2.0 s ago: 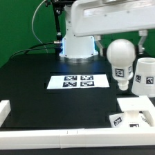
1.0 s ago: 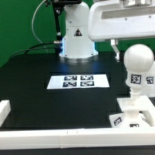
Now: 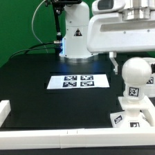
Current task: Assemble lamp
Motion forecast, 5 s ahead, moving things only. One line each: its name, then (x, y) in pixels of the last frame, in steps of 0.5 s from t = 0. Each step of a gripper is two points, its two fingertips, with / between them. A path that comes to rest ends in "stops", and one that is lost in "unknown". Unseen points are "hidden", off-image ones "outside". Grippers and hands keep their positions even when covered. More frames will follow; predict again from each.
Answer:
white light bulb: (136, 83) (133, 84) (133, 84) (133, 83) (133, 83) (133, 83) (134, 83) (135, 84) (134, 84) stops
gripper: (123, 73)/(152, 72) (120, 75)/(152, 74) (111, 73)/(146, 72) (114, 72)/(151, 71) (121, 79)/outside (118, 75)/(153, 74) (121, 75)/(150, 74) (125, 74)/(148, 77) (127, 74)/(145, 77) (120, 75)/(153, 76) (115, 78)/(149, 77)

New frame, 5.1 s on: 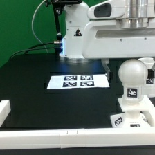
white light bulb: (133, 84) (131, 84) (133, 84) (134, 85) (134, 85) (135, 85) (138, 86) (138, 87) (136, 86) (135, 86) (134, 85)
gripper: (115, 78)/(148, 77) (117, 78)/(146, 78) (119, 75)/(142, 80) (130, 75)/(141, 83) (124, 75)/(152, 80) (120, 76)/(154, 77) (126, 78)/(154, 77) (139, 78)/(141, 77) (142, 76)/(142, 76) (129, 69)/(150, 67) (113, 60)/(147, 58)

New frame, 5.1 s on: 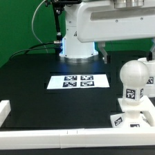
gripper: (112, 62)/(147, 60) (117, 75)/(152, 74) (121, 79)/(150, 78) (123, 77)/(149, 81) (130, 77)/(143, 83) (124, 77)/(152, 83) (125, 79)/outside (121, 81)/(149, 79) (120, 80)/(149, 80) (124, 77)/(145, 82) (128, 77)/(141, 83)

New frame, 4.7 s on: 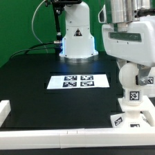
gripper: (126, 77)/(142, 83) (123, 77)/(144, 83) (119, 79)/(151, 81) (115, 81)/(150, 80) (119, 80)/(146, 81) (122, 77)/(138, 83) (131, 76)/(133, 84) (132, 76)/(134, 85) (123, 78)/(145, 83) (117, 81)/(152, 80) (114, 85)/(147, 81)

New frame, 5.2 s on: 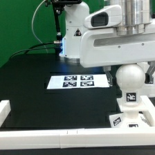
white light bulb: (131, 88) (130, 87) (131, 87) (133, 88) (130, 86) (129, 86) (127, 87) stops
white lamp base: (131, 116) (131, 116) (131, 116) (131, 115) (128, 113) (127, 114) (126, 115) stops
gripper: (117, 85)/(144, 82) (117, 82)/(145, 83) (124, 80)/(143, 87) (132, 81)/(139, 89) (136, 79)/(135, 88) (134, 66)/(136, 73) (136, 55)/(139, 60) (137, 55)/(140, 60) (148, 42)/outside (145, 46)/outside (141, 47)/outside

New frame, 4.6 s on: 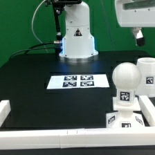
white lamp shade: (146, 78) (146, 78) (146, 78) (146, 78) (146, 78) (146, 78) (146, 78) (145, 78) (142, 73) (138, 60) (139, 43)
gripper: (142, 46)/outside (141, 47)/outside (132, 47)/outside (132, 48)/outside (125, 49)/(150, 50) (125, 52)/(149, 52) (121, 64)/(144, 66) (125, 65)/(139, 65) (131, 65)/(133, 65) (120, 39)/(121, 39) (127, 21)/(129, 21)

